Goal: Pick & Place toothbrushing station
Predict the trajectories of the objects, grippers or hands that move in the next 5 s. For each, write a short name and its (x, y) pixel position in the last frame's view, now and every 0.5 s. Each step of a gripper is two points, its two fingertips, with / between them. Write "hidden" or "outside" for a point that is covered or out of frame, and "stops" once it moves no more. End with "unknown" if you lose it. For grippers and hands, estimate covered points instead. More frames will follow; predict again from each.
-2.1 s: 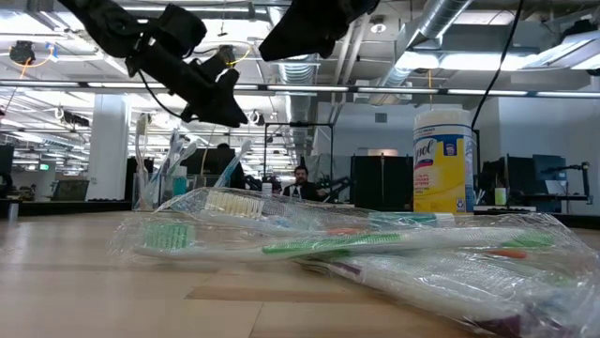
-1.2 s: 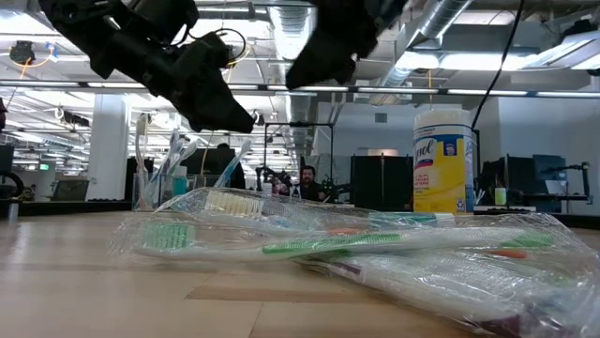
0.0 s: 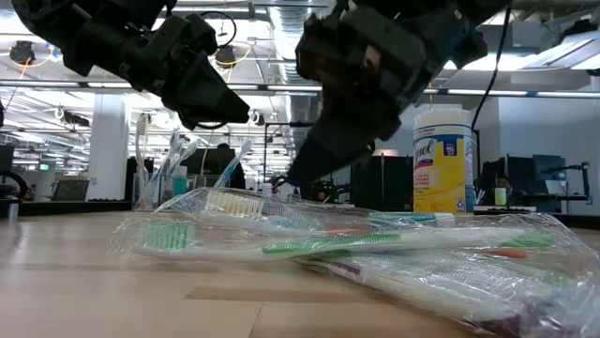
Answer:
wrapped toothbrush with orange grip: (356, 230) (356, 230) (352, 229) (352, 229) (352, 229) (354, 229) (366, 230) (372, 230) (373, 230) (375, 230) (379, 229)
robot's right gripper: (290, 178)/(291, 183) (284, 197)/(286, 201) (282, 198)/(284, 201) (276, 194)/(279, 197) (282, 199)/(284, 203) (281, 199)/(283, 202) (277, 232)/(280, 235) (287, 231)/(289, 235) (301, 191)/(302, 197) (337, 196)/(338, 202) (347, 211)/(347, 216)

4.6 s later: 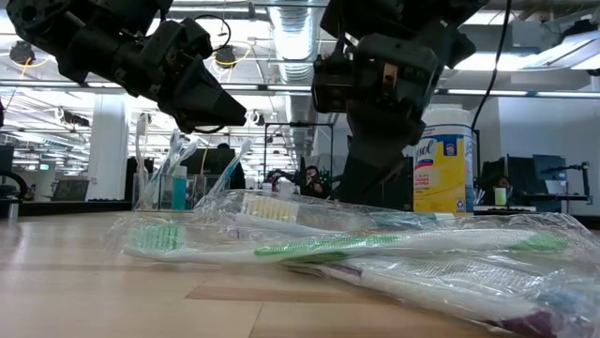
wrapped toothbrush with green grip: hidden hidden hidden hidden hidden hidden hidden (398, 217) (368, 188) (323, 156) (294, 128)
wrapped toothbrush with orange grip: (375, 230) (380, 229) (384, 229) (384, 229) (384, 229) (384, 229) (385, 229) (367, 216) (327, 196) (328, 220) (330, 227)
wrapped toothbrush with green bristles: (343, 244) (343, 244) (343, 244) (343, 244) (343, 244) (343, 244) (343, 244) (340, 244) (330, 244) (312, 246) (308, 246)
robot's left gripper: (245, 121)/(245, 113) (245, 121)/(245, 113) (245, 121)/(245, 113) (245, 121)/(245, 113) (245, 121)/(245, 113) (245, 121)/(245, 113) (245, 121)/(245, 113) (245, 121)/(245, 113) (245, 121)/(245, 113) (246, 118)/(247, 109) (252, 105)/(252, 95)
robot's right gripper: (342, 200)/(342, 206) (350, 214)/(350, 219) (360, 224)/(360, 224) (347, 195)/(347, 195) (368, 202)/(365, 205) (379, 217)/(375, 218) (378, 223)/(378, 223) (359, 200)/(359, 200) (316, 143)/(316, 143) (285, 87)/(285, 87) (272, 60)/(272, 60)

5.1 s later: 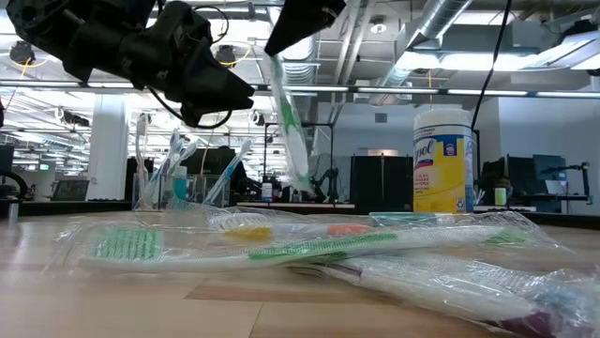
wrapped toothbrush with green grip: (289, 122) (275, 93) (261, 64) (262, 68) (262, 79) (246, 98) (222, 115) (209, 127) (209, 139) (212, 157) (212, 165)
robot's left gripper: (252, 103)/(253, 94) (258, 83)/(256, 63) (264, 55)/(259, 26) (264, 48)/(264, 43) (264, 56)/(264, 55) (246, 85)/(247, 84) (222, 103)/(222, 103) (210, 105)/(210, 105) (210, 122)/(210, 122) (215, 145)/(215, 145) (214, 152)/(216, 152)
robot's right gripper: (269, 53)/(269, 53) (260, 20)/(260, 20) outside outside (258, 2)/(259, 2) (294, 19)/(296, 21) (310, 62)/(312, 63) (305, 71)/(306, 72) stops

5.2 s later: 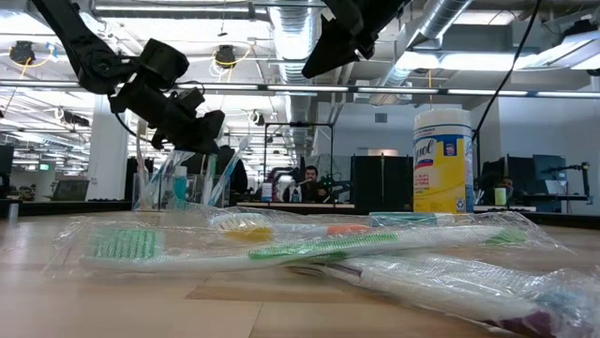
robot's left gripper: (213, 152)/(217, 152) (215, 145)/(225, 143) (234, 124)/(243, 119) (258, 101)/(262, 92) (261, 89)/(262, 78) (253, 62)/(247, 46) (251, 65)/(245, 50) stops
robot's right gripper: (304, 75)/(305, 75) (304, 76)/(306, 77) (300, 79)/(301, 80) (307, 72)/(307, 73) (321, 60)/(320, 62) (345, 49)/(343, 52) (323, 131)/(317, 136) (321, 187)/(306, 196) (315, 186)/(300, 194) (323, 193)/(307, 201) (325, 193)/(309, 202)

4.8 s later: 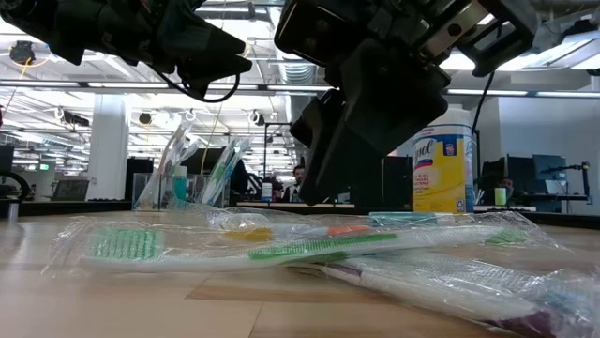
wrapped toothbrush with orange grip: (330, 227) (330, 227) (330, 227) (330, 227) (330, 227) (329, 230) (289, 203) (225, 113) (215, 31) (249, 0) (277, 1)
robot's left gripper: (251, 66)/(245, 50) (251, 66)/(245, 51) (251, 66)/(245, 50) (251, 66)/(245, 51) (251, 66)/(244, 50) (251, 66)/(245, 51) (251, 66)/(245, 51) (251, 66)/(246, 51) (253, 70)/(250, 56) (255, 66)/(254, 54) (259, 39)/(258, 26)
robot's right gripper: (324, 193)/(307, 201) (334, 200)/(317, 208) (340, 209)/(316, 218) (350, 217)/(332, 223) (362, 228)/(345, 232) (359, 233)/(358, 233) (313, 197)/(313, 197) (244, 110)/(244, 110) outside outside outside

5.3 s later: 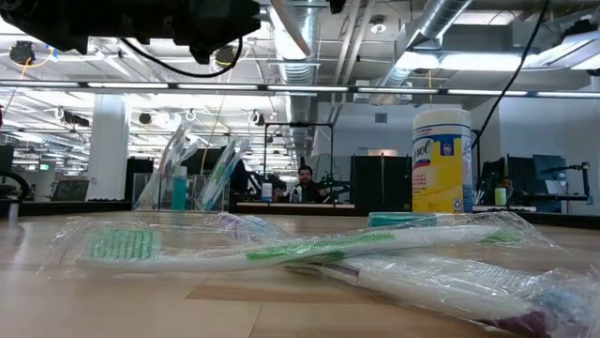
wrapped toothbrush with orange grip: (277, 2) (274, 4) (269, 9) (265, 11) (266, 9) (252, 44) (238, 79) (227, 105) (218, 118) (208, 130) (204, 138)
robot's left gripper: (260, 23)/(259, 10) outside outside outside outside outside (243, 41)/(243, 40) (231, 89)/(232, 89) (223, 97)/(223, 97) (213, 110)/(213, 110) (211, 131)/(212, 130)
robot's right gripper: outside outside outside outside outside outside/(265, 0) outside/(266, 2) outside/(265, 1) (261, 3)/(263, 12) (258, 8)/(260, 16) (258, 10)/(260, 18)

